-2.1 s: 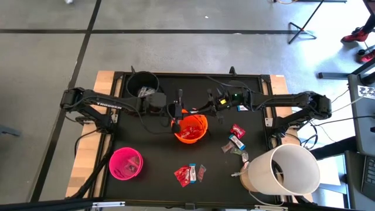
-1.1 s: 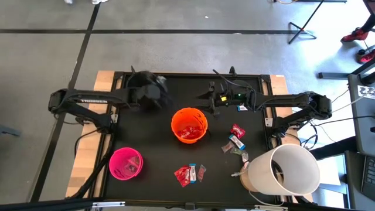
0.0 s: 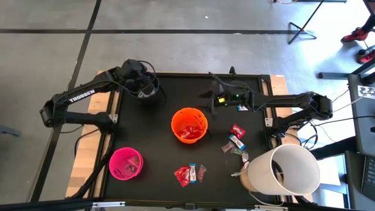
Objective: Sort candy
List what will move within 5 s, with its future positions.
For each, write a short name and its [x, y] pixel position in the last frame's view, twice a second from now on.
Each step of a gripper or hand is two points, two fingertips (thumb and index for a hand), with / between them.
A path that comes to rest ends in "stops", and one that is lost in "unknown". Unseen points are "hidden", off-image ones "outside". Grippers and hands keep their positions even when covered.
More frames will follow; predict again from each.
pink candy in clear wrapper: hidden hidden hidden [243, 102] hidden hidden [208, 83] [198, 88] [193, 91] stops
left gripper: [138, 78]/[148, 84] [153, 86]/[158, 95] [163, 94]/[164, 104] [165, 99]/[165, 107] [166, 97]/[166, 106] [167, 97]/[168, 105] [168, 95]/[170, 103] [173, 95]/[169, 105] [176, 96]/[171, 107] [178, 93]/[174, 107] [179, 89]/[176, 106]
right gripper: [199, 96]/[200, 106] [217, 93]/[220, 101] [232, 95]/[236, 101] [238, 99]/[241, 103] [239, 100]/[241, 102] [234, 96]/[235, 98] [211, 82]/[211, 85] [194, 82]/[194, 85] [189, 85]/[189, 87] stops

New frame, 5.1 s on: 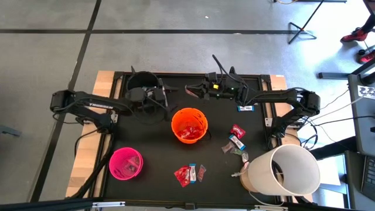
pink candy in clear wrapper: [191, 92] [191, 93] [190, 94] [190, 95] [187, 94] [178, 98] [152, 121] [133, 143] [129, 154] [127, 157] [125, 159]
left gripper: [179, 88]/[177, 106] [185, 87]/[183, 103] [186, 88]/[185, 103] [187, 91]/[186, 99] [186, 92]/[185, 96] [178, 97]/[178, 99] [151, 119]/[150, 121] [133, 140]/[131, 142] [129, 151]/[127, 153] [127, 155]/[125, 156] [126, 158]/[123, 159]
right gripper: [186, 86]/[186, 88] [186, 87]/[186, 89] [185, 88]/[185, 91] [185, 89]/[185, 91] [186, 87]/[186, 92] [188, 83]/[188, 94] [190, 85]/[189, 96] stops
passerby's right hand: outside outside outside outside outside [18, 63]/[13, 53] outside outside [220, 40]/[220, 43] [279, 23]/[276, 26] outside

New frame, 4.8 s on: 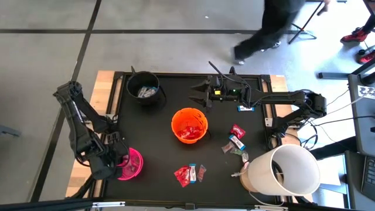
left gripper: [126, 158]/[124, 159] [125, 158]/[123, 159] [125, 158]/[123, 159] [126, 158]/[123, 159] [126, 157]/[121, 160] [127, 156]/[119, 162] stops
right gripper: [190, 87]/[189, 97] [190, 88]/[189, 98] [190, 88]/[189, 98] [190, 88]/[189, 98] [190, 88]/[189, 98] [190, 88]/[189, 98] [191, 88]/[189, 98] [198, 91]/[197, 100] [215, 97]/[217, 107] [233, 101]/[237, 110] [244, 101]/[242, 109]

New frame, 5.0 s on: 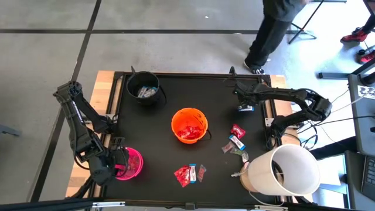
pink candy in clear wrapper: hidden hidden hidden hidden hidden [209, 84] [205, 81] [202, 79] [197, 81] [195, 84] [193, 87]
left gripper: [125, 156]/[117, 164] [125, 156]/[117, 164] [127, 154]/[119, 162] [135, 144]/[130, 154] [150, 125]/[147, 136] [167, 104]/[164, 116] [182, 85]/[178, 99] [190, 81]/[188, 94] [192, 80]/[189, 93] [192, 81]/[190, 93] [193, 83]/[190, 95]
right gripper: [244, 101]/[242, 109] [247, 102]/[243, 108] [245, 102]/[243, 105] [236, 97]/[235, 100] [221, 90]/[220, 92] [210, 85]/[210, 87] [206, 83]/[206, 85] [203, 80]/[203, 83] [199, 82]/[199, 84] [196, 84]/[196, 86] [195, 87]/[194, 89]

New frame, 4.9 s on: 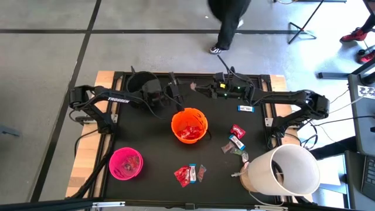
pink candy in clear wrapper: [193, 87] [192, 88] [191, 89] [191, 90] [185, 94] [175, 104] [154, 129] [136, 146] [129, 152] [128, 153] [132, 150]
left gripper: [193, 83]/[190, 94] [192, 84]/[190, 95] [192, 86]/[191, 94] [191, 89]/[191, 92] [184, 93]/[184, 96] [173, 102]/[173, 105] [153, 128]/[152, 130] [135, 144]/[133, 146] [128, 150]/[126, 152] [128, 151]/[126, 153] [132, 148]/[130, 151]
right gripper: [195, 87]/[195, 89] [193, 88]/[193, 91] [193, 88]/[192, 91] [193, 88]/[192, 91] [208, 74]/[205, 78] [224, 60]/[217, 66] [222, 63]/[217, 69] stops

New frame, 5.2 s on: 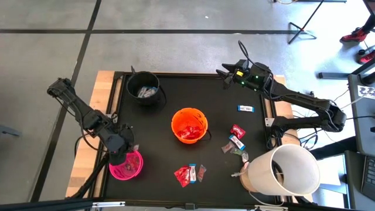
pink candy in clear wrapper: [135, 148] [127, 156] [124, 160] [125, 164] [127, 167] stops
left gripper: [134, 147]/[132, 149] [127, 154]/[125, 156] [125, 157]/[122, 159] [129, 156]/[120, 161] [132, 153]/[122, 162] [145, 134]/[135, 148] [148, 134]/[137, 146] [146, 136]/[135, 146] [151, 129]/[143, 138] [167, 119]/[158, 124] [169, 115]/[161, 119]

